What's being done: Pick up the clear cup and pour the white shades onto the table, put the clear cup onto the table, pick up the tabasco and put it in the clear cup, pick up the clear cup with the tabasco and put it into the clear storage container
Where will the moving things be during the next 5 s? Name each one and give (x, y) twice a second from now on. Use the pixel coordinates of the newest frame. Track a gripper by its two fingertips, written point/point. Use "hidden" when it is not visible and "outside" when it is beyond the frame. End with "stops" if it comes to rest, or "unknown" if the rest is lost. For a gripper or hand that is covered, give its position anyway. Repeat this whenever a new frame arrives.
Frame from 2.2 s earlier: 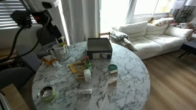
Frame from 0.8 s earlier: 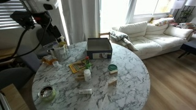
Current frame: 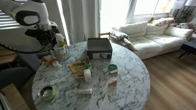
gripper: (54, 47)/(44, 44) (54, 46)/(44, 44) (62, 47)/(54, 44) (66, 50)/(58, 46) (64, 49)/(58, 46) (63, 49)/(62, 48) (63, 49)/(62, 49) (63, 44)/(63, 44) (60, 35)/(60, 35) (57, 32)/(56, 31) (59, 36)/(59, 35)

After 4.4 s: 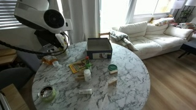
clear plastic cup: hidden hidden hidden (54, 30) (52, 29) (51, 28) (50, 28) (51, 22) (51, 18) (53, 19) (57, 25)
gripper: (56, 31)/(56, 30) (58, 35)/(57, 34) (65, 37)/(64, 37) (61, 34)/(60, 34) (61, 34)/(60, 34) (57, 31)/(56, 31) (57, 31)/(56, 31) (60, 27)/(59, 27) (61, 23)/(60, 23) (60, 24)/(60, 24) (65, 28)/(64, 28)

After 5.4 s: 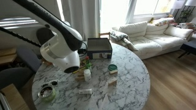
clear plastic cup: (62, 29) hidden (51, 38) (50, 51) (53, 63) (55, 64) (57, 65) stops
gripper: (67, 28)/(66, 28) (61, 28)/(60, 28) (59, 36)/(58, 36) (57, 47)/(57, 47) (60, 57)/(60, 57) (64, 58)/(64, 58) (65, 60)/(62, 60) (73, 52)/(63, 53) (75, 50)/(64, 52) (92, 49)/(80, 52) (95, 60)/(83, 61)

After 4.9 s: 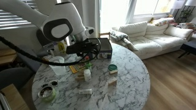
green tabasco bottle: (88, 64) (88, 64) (88, 64) (88, 64) (88, 64) (88, 64) (88, 64) (87, 64) (82, 59) (76, 54) (70, 50)
gripper: (97, 58)/(85, 59) (89, 60)/(78, 58) (91, 61)/(80, 58) (93, 64)/(83, 59) (92, 62)/(82, 57) (92, 62)/(83, 58) (91, 62)/(84, 59) (90, 61)/(87, 60) (88, 58)/(85, 57) (86, 49)/(83, 49) (72, 43)/(68, 43)

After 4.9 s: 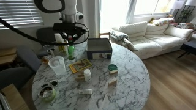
clear plastic cup: (58, 66) (58, 66) (58, 66) (61, 65) (60, 66) (61, 67) (57, 68) (56, 69) (58, 68) stops
green tabasco bottle: (71, 50) (63, 51) (56, 53) (63, 57) (60, 62) (61, 64) (59, 64) (59, 67) stops
gripper: (74, 44)/(70, 44) (61, 40)/(56, 39) (59, 47)/(54, 46) (64, 51)/(60, 51) (62, 56)/(57, 56) (62, 58)/(58, 59) (60, 58)/(56, 58) (60, 59)/(54, 59) (65, 54)/(53, 54) (68, 57)/(56, 56) (69, 64)/(57, 63)

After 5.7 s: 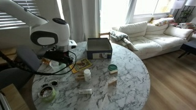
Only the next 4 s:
clear plastic cup: (58, 67) (58, 66) (57, 64) (57, 57) (56, 47) (56, 41) (57, 42) (58, 45) (59, 48)
green tabasco bottle: (60, 66) (60, 64) (59, 63) (59, 56) (59, 46) (60, 41) (60, 41) (61, 44) (61, 48)
gripper: (67, 66)/(61, 65) (68, 67)/(64, 65) (65, 64)/(64, 64) (63, 56)/(62, 55) (64, 43)/(63, 43) (62, 39)/(62, 39) (64, 40)/(64, 39) (66, 43)/(65, 43) (65, 46)/(65, 46)

